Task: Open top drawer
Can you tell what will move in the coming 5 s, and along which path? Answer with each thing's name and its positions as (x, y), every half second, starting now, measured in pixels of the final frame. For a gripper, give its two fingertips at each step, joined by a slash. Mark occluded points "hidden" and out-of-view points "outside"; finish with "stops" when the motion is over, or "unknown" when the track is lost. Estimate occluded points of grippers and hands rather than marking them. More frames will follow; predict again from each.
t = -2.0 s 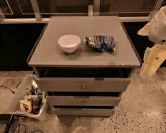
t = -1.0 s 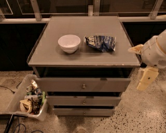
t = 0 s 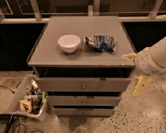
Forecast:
robot gripper with tan fingers: (121, 56)/(134, 96) (118, 60)/(128, 96) (116, 61)/(123, 97) (121, 58)/(132, 97) (123, 59)/(134, 98) (121, 64)/(129, 104) (120, 65)/(122, 104) (120, 63)/(120, 102) (119, 67)/(120, 105) (116, 70)/(118, 108) (112, 69)/(113, 105)

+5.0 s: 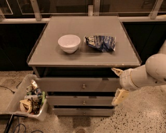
robot gripper with tan fingers: (112, 69)/(113, 105) (110, 69)/(112, 105) (108, 70)/(110, 105) (106, 72)/(108, 103) (105, 73)/(106, 100) (105, 75)/(104, 96) (105, 77)/(103, 88) (104, 78)/(103, 88) (104, 79)/(103, 88) stops

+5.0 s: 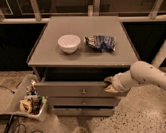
gray wooden top drawer: (83, 82) (83, 82) (83, 83) (83, 83) (83, 84) (83, 84) (83, 85) (83, 86) (83, 87) (83, 89) (83, 89)
robot gripper with tan fingers: (104, 80)/(103, 89) (104, 80)/(103, 90) (104, 82)/(104, 91) (104, 83)/(104, 92) (105, 84)/(104, 94) (105, 84)/(105, 95) (105, 85)/(105, 95) (106, 86)/(105, 96) (106, 89)/(106, 100) (106, 92)/(106, 102) (107, 93)/(106, 104)

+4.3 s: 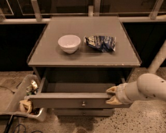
gray wooden top drawer: (83, 88) (83, 89) (83, 89) (83, 90) (83, 90) (83, 93) (82, 94) (82, 95) (82, 96) stops
robot gripper with tan fingers: (106, 91)/(106, 102) (106, 92)/(106, 103) (107, 94)/(106, 104) (107, 94)/(106, 105) (107, 95)/(107, 106) (108, 99)/(108, 111) (108, 102)/(108, 114) (109, 104)/(108, 116) (109, 105)/(109, 118) stops

